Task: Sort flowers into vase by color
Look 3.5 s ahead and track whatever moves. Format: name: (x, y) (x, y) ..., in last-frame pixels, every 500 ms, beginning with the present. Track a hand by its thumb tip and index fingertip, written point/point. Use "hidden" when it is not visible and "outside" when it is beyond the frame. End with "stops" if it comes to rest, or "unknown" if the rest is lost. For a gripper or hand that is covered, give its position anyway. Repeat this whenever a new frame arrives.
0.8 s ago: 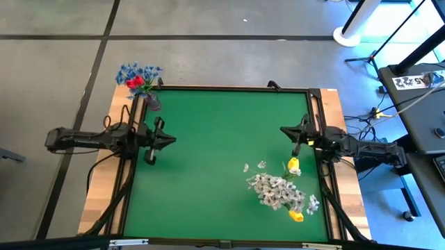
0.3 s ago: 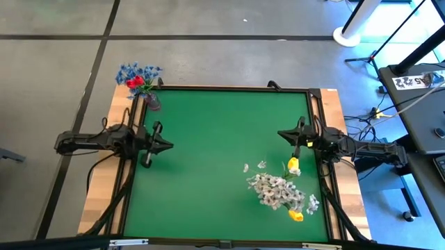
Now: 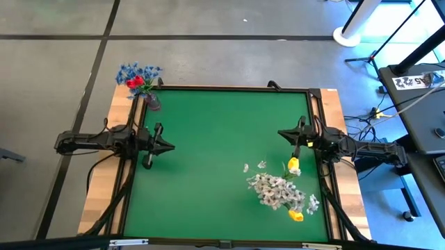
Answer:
human hand: outside outside outside outside outside outside (443, 154)/(439, 146) (439, 149)/(426, 142)

